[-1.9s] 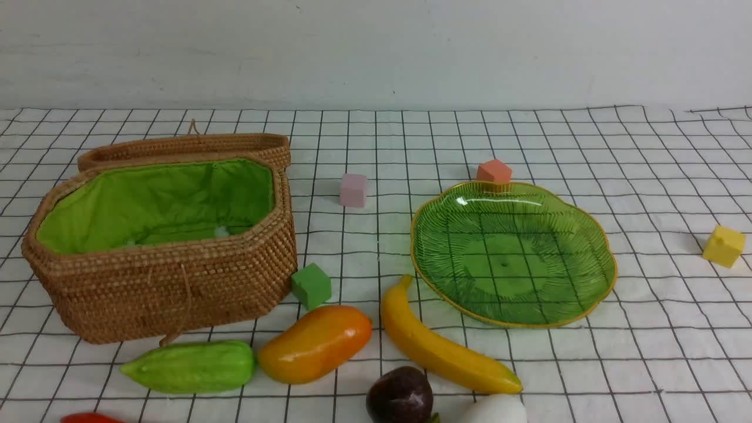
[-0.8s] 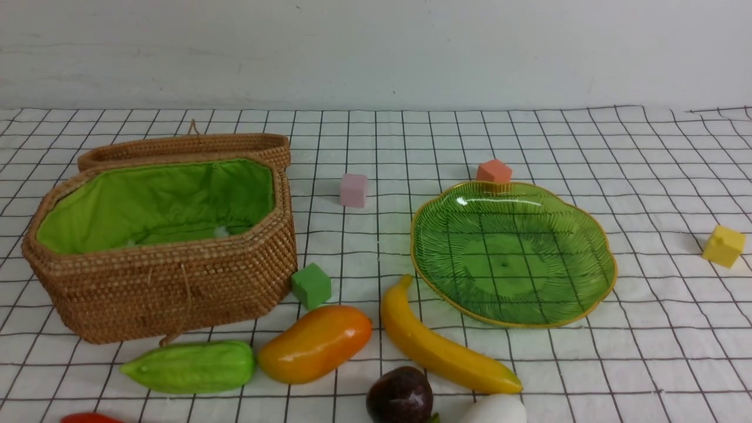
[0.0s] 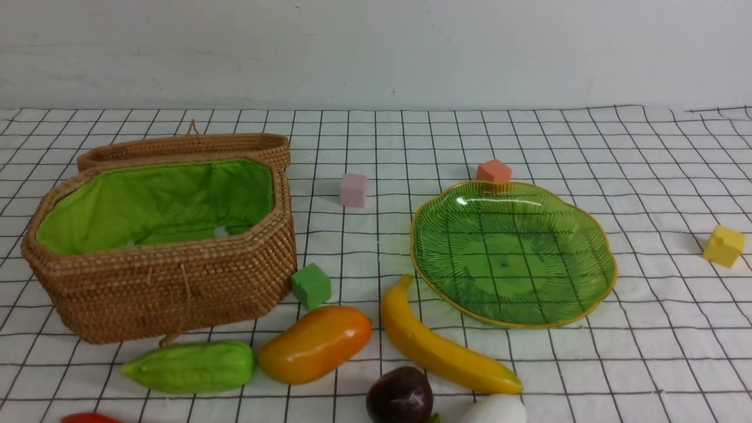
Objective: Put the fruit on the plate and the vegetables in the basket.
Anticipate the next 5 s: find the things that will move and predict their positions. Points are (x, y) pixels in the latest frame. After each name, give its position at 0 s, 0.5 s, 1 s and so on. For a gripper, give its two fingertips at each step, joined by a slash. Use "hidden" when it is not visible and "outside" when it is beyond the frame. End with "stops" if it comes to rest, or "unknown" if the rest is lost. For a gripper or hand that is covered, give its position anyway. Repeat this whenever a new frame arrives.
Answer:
red pepper: (92, 421) (92, 421) (92, 421) (92, 421) (97, 419) (111, 416) (125, 412) (145, 381) (175, 310) (204, 239) (204, 239)
robot's left gripper: outside outside (120, 400)/(179, 359) (141, 378)/(200, 332) (104, 412)/(173, 372) outside outside (114, 258)/(142, 220) (141, 182)/(172, 146) (100, 185)/(152, 147) (189, 347)/(225, 302)

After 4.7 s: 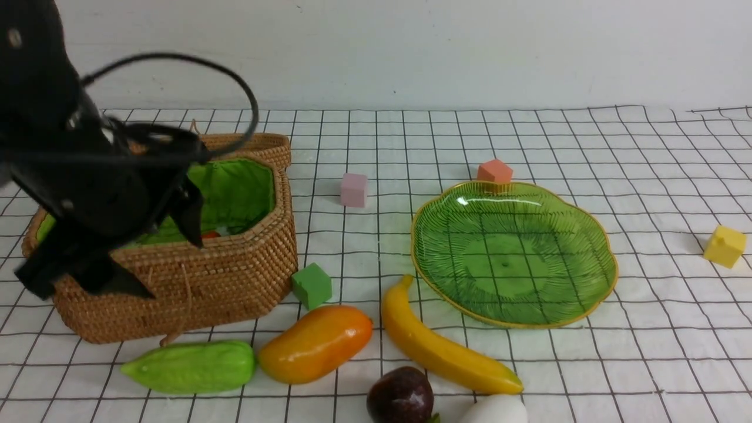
green gourd: (190, 367) (190, 366) (190, 365) (191, 340) (192, 278) (193, 216) (199, 197) (209, 206) (218, 216) stops
robot's left gripper: (144, 286)/(192, 245) (198, 368)/(232, 325) (190, 386)/(224, 346) (190, 399)/(224, 361) (165, 286)/(198, 237) (163, 191)/(186, 150) (166, 162)/(199, 112) outside outside outside outside

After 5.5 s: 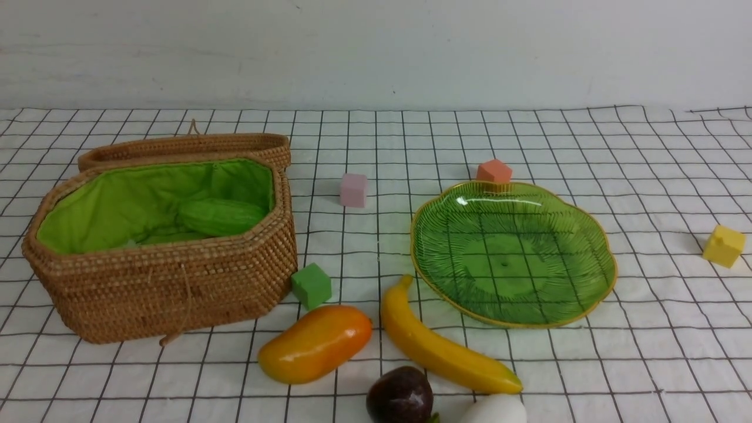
white radish: (491, 415) (491, 415) (491, 415) (491, 415) (491, 415) (491, 415) (491, 415) (491, 415) hidden hidden (358, 203)
robot's right gripper: outside outside outside outside (576, 377)/(616, 383) outside outside outside outside outside (338, 171)/(385, 170)

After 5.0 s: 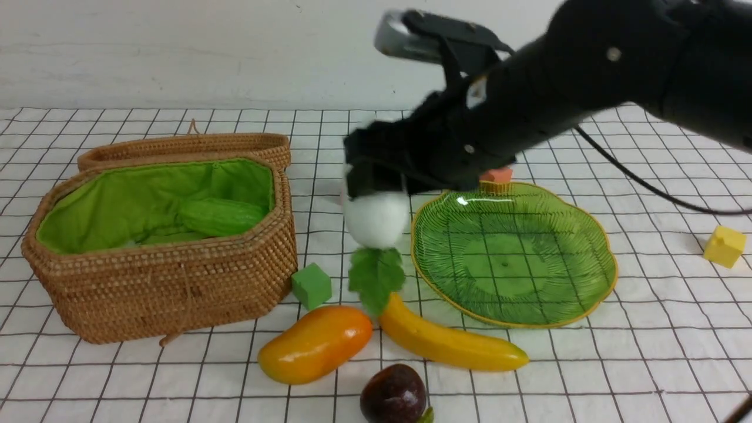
white radish: (376, 214) (203, 151) hidden hidden hidden hidden hidden hidden hidden hidden hidden
orange mango: (315, 344) (315, 344) (315, 344) (315, 344) (309, 345) (309, 352) (312, 363) (310, 368) (308, 367) (330, 256) (421, 192)
robot's right gripper: (352, 185)/(399, 184) (149, 154)/(189, 132) (154, 190)/(204, 149) (325, 288)/(327, 228) (318, 356)/(312, 300) (322, 377)/(316, 326) (308, 341)/(308, 341) (304, 351)/(303, 304) (321, 411)/(322, 354) (292, 351)/(297, 299) (459, 156)/(490, 129)

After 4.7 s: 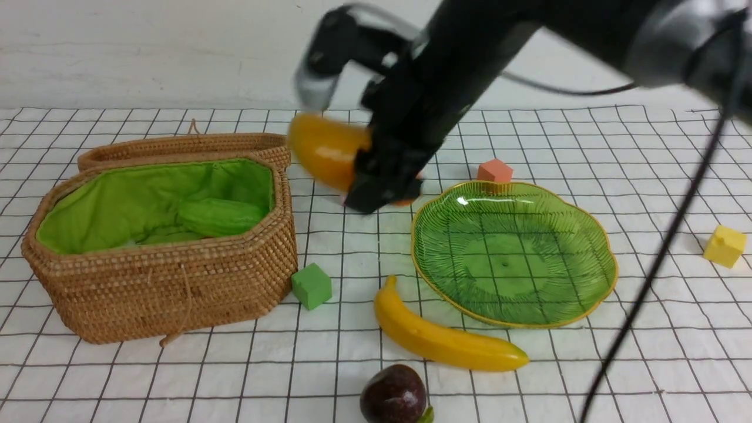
orange mango: (350, 159) (483, 220) (516, 242) (516, 242) (516, 242) (515, 240) (514, 236) stops
yellow banana: (442, 337) (442, 337) (442, 337) (442, 337) (454, 331) (476, 245) (485, 221) (485, 262) (490, 271) stops
dark purple mangosteen: (394, 395) (394, 395) (394, 395) (394, 395) (394, 395) (394, 395) (394, 395) (394, 395) (411, 368) (456, 303) (500, 237)
robot's right gripper: (360, 203)/(373, 154) (488, 252)/(519, 229) (497, 248)/(538, 225) (415, 294)/(446, 261) (388, 329)/(409, 304) (356, 199)/(381, 191) (432, 183)/(457, 184) (425, 215)/(470, 215) (411, 336)/(455, 308) (373, 417)/(413, 374) (398, 298)/(439, 268)

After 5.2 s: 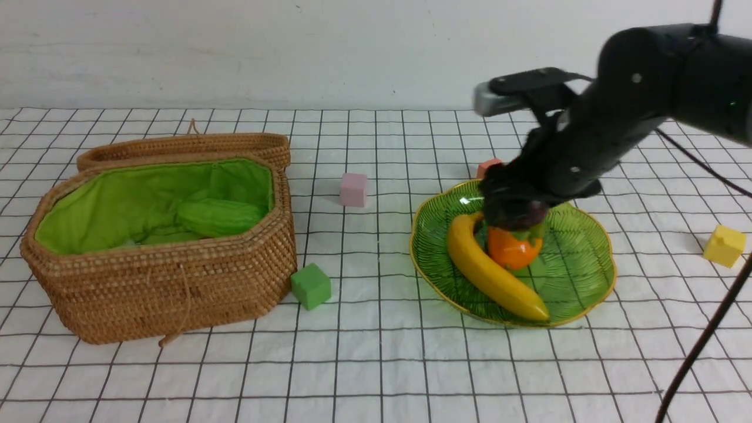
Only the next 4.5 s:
dark purple mangosteen: (518, 210) (564, 244) (560, 270) stops
robot's right gripper: (485, 218)/(530, 204) (531, 249)/(580, 245) (571, 199)/(621, 202) (676, 266)/(676, 266) (733, 244)/(733, 244) outside outside stops

